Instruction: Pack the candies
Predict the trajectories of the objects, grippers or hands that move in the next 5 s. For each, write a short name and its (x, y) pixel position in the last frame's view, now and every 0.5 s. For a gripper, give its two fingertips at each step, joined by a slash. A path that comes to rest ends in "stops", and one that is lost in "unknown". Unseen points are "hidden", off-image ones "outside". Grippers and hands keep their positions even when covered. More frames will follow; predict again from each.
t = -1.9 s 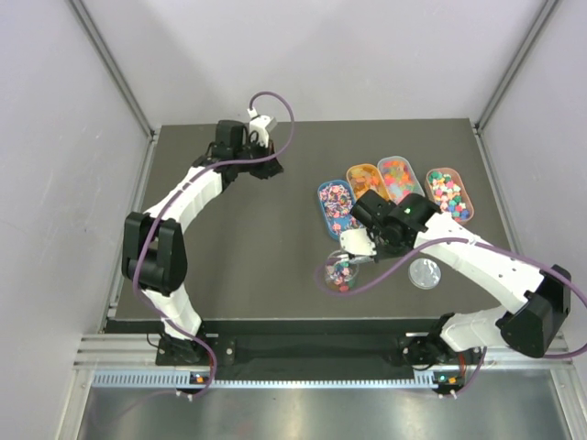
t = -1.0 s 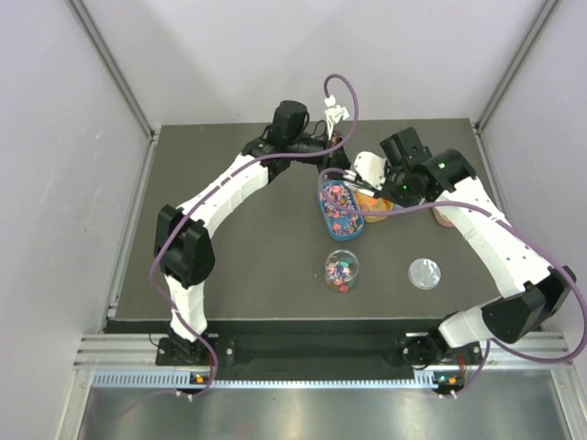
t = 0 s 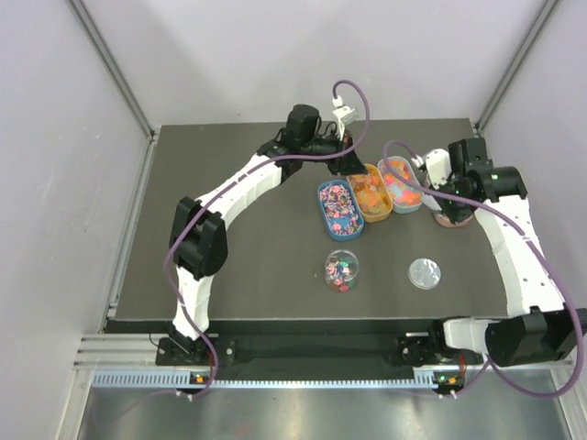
pink tray of star candies: (449, 196) (449, 196) (448, 197) (447, 197) (446, 197) (443, 200) (439, 195) stops
shiny candy scoop: (435, 203) (456, 213) (466, 211) (466, 210) (461, 208) (450, 211) (442, 207) (439, 204) stops
robot's left gripper: (367, 171)/(367, 171) (373, 164)/(373, 164) (359, 161)/(359, 161) (346, 162)/(346, 162) (344, 166)/(344, 166) (344, 166)/(344, 166) (343, 167)/(343, 167) (347, 166)/(347, 166) (385, 174)/(385, 174) (405, 183)/(412, 189) (380, 185)/(388, 191)
robot's right gripper: (453, 216)/(455, 215) (484, 233)/(486, 232) (482, 219)/(484, 218) (480, 223)/(482, 222) (478, 224)/(480, 223) (465, 236)/(467, 236) (456, 237)/(457, 237) (450, 233)/(452, 232) stops

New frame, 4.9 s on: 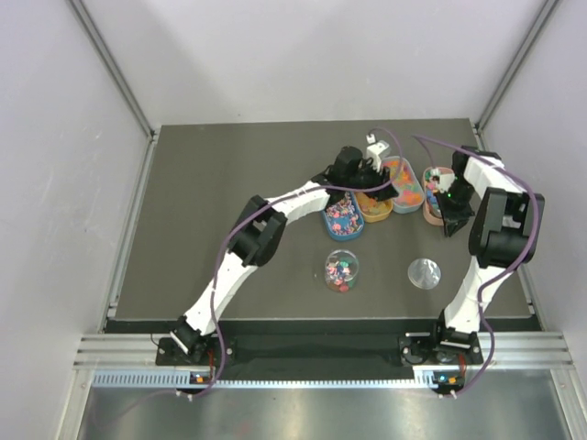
blue tray of swirl candies: (340, 210) (317, 213) (307, 215) stops
orange tray of gummies: (369, 192) (348, 195) (337, 195) stops
pale grey tray of bright gummies: (401, 184) (380, 181) (371, 181) (372, 181) (374, 181) (375, 186) (376, 195) (376, 204) stops
pink tray of star candies: (440, 196) (414, 193) (403, 194) (405, 198) (406, 199) stops
shiny candy scoop: (439, 205) (416, 201) (406, 203) (407, 207) (410, 208) (412, 208) (415, 207) (418, 206) (415, 207) (414, 209) (412, 212)
robot's left gripper: (389, 186)/(397, 192) (312, 118)/(322, 122) (329, 141)/(340, 146) (364, 170)/(369, 173) (364, 195)/(365, 195) (369, 202)/(369, 202) (378, 215)/(378, 215) (378, 221)/(378, 221) (364, 168)/(365, 168) (374, 171)/(377, 173) (391, 162)/(394, 165)
robot's right gripper: (447, 236)/(449, 235) (429, 227)/(431, 227) (423, 234)/(424, 233) (426, 238)/(427, 237) (431, 237)/(433, 237) (434, 237)/(436, 236) (440, 240)/(441, 239) (439, 234)/(441, 233) (432, 236)/(434, 235) (432, 238)/(433, 237) (431, 242)/(433, 241)

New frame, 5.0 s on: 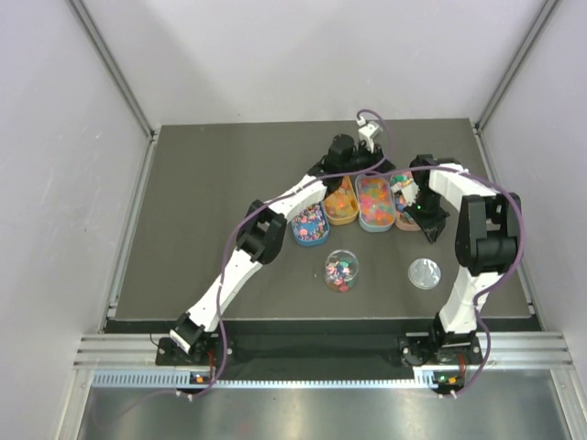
pink tray of star candies: (409, 201) (409, 201) (409, 201) (409, 201) (404, 201) (400, 204) (398, 200) (397, 193) (396, 186) stops
shiny candy scoop: (412, 212) (412, 212) (412, 211) (410, 207) (405, 212) (399, 216) (395, 207) (393, 198) (394, 193) stops
robot's left gripper: (392, 164)/(395, 166) (400, 176)/(400, 176) (399, 186)/(399, 186) (397, 187)/(397, 187) (395, 187)/(395, 187) (394, 189)/(394, 189) (387, 177)/(387, 177) (370, 145)/(370, 145) (364, 152)/(364, 152) (357, 152)/(357, 152) (340, 155)/(340, 155)
robot's right gripper: (431, 242)/(433, 241) (431, 241)/(433, 240) (432, 239)/(433, 238) (429, 234)/(431, 233) (418, 243)/(419, 242) (405, 248)/(407, 248) (395, 237)/(397, 237) (392, 238)/(394, 238) (394, 225)/(396, 225) (402, 220)/(404, 220) (407, 208)/(409, 208)

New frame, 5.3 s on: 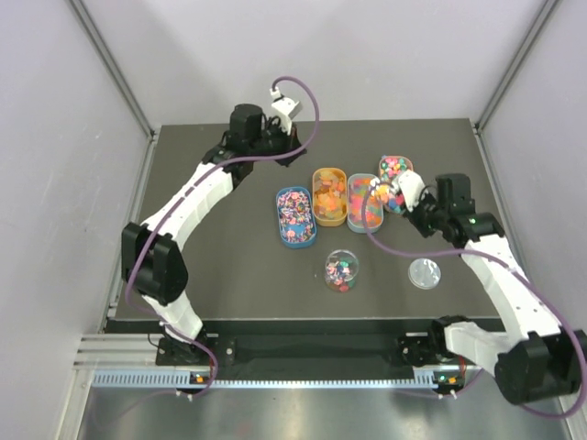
shiny candy scoop: (386, 194) (377, 243) (368, 259) (362, 266) (356, 264) (358, 245) (372, 207) (386, 171) (377, 178) (389, 177) (412, 154)
robot's left gripper: (307, 151)/(307, 151) (293, 161)/(293, 161) (287, 163)/(287, 163) (280, 166)/(280, 166) (278, 169)/(278, 169) (284, 157)/(284, 157) (307, 133)/(307, 133) (312, 142)/(312, 142) (317, 142)/(317, 142) (315, 151)/(315, 151) (276, 170)/(276, 170)
robot's right gripper: (411, 220)/(413, 218) (411, 253)/(411, 251) (406, 259)/(406, 257) (404, 253)/(403, 251) (405, 245)/(404, 242) (406, 229)/(405, 227) (420, 196)/(421, 194) (409, 179)/(411, 178) (406, 182)/(407, 181) (412, 195)/(413, 194) (440, 169)/(442, 168)

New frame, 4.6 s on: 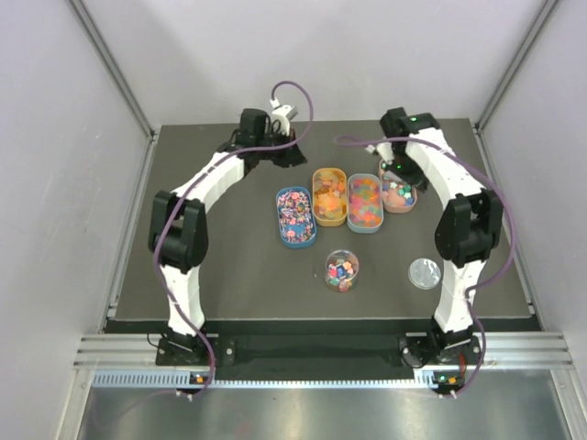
blue tray of swirl candies: (296, 217) (296, 217) (297, 217) (304, 218) (319, 222) (328, 225) stops
orange tray of gummies: (329, 196) (329, 196) (330, 196) (335, 196) (347, 197) (354, 198) stops
pale grey tray of bright gummies: (365, 203) (365, 203) (366, 203) (372, 203) (387, 207) (396, 210) stops
pink tray of star candies: (397, 183) (397, 183) (398, 184) (401, 187) (410, 188) (417, 188) (422, 188) stops
shiny candy scoop: (394, 176) (414, 152) hidden hidden (383, 149) (391, 149) (406, 172) (406, 217) (404, 220) (400, 217) (397, 216)
robot's left gripper: (305, 160)/(305, 160) (274, 183)/(274, 183) (270, 200)/(270, 200) (279, 216)/(279, 216) (299, 226)/(299, 226) (302, 217)/(302, 217) (329, 167)/(329, 167) (358, 171)/(358, 171) (367, 170)/(367, 170) (375, 176)/(375, 176) (380, 180)/(380, 180)
robot's right gripper: (424, 190)/(425, 189) (436, 168)/(438, 167) (439, 159)/(441, 158) (416, 158)/(417, 157) (412, 163)/(413, 162) (417, 161)/(419, 160) (428, 204)/(430, 202) (433, 240)/(435, 239) (430, 241)/(432, 240) (424, 237)/(425, 236) (416, 234)/(418, 233)

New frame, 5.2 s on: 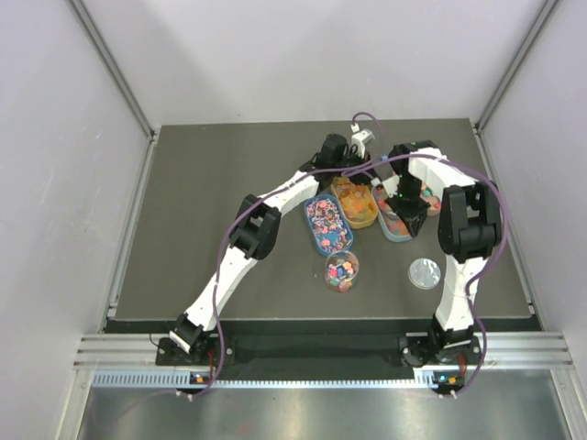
pale grey tray of bright gummies: (394, 212) (392, 213) (390, 214) (387, 213) (384, 202) (381, 191) stops
shiny candy scoop: (395, 215) (393, 218) (390, 221) (388, 220) (386, 208) (384, 195) (380, 215) (376, 245) (370, 263) (363, 267) (353, 263)
robot's left gripper: (381, 181)/(381, 181) (383, 183)/(383, 183) (383, 182)/(383, 182) (375, 182)/(375, 182) (353, 142)/(353, 142) (342, 151)/(342, 151) (318, 140)/(318, 140) (287, 157)/(287, 157) (276, 175)/(276, 175) (265, 178)/(265, 178) (262, 182)/(262, 182)
robot's right gripper: (412, 236)/(414, 235) (402, 245)/(403, 244) (393, 253)/(395, 253) (393, 249)/(395, 249) (389, 233)/(390, 233) (389, 223)/(391, 223) (403, 213)/(405, 211) (418, 252)/(418, 250) (414, 267)/(414, 264) (412, 263)/(411, 261) (407, 251)/(406, 249)

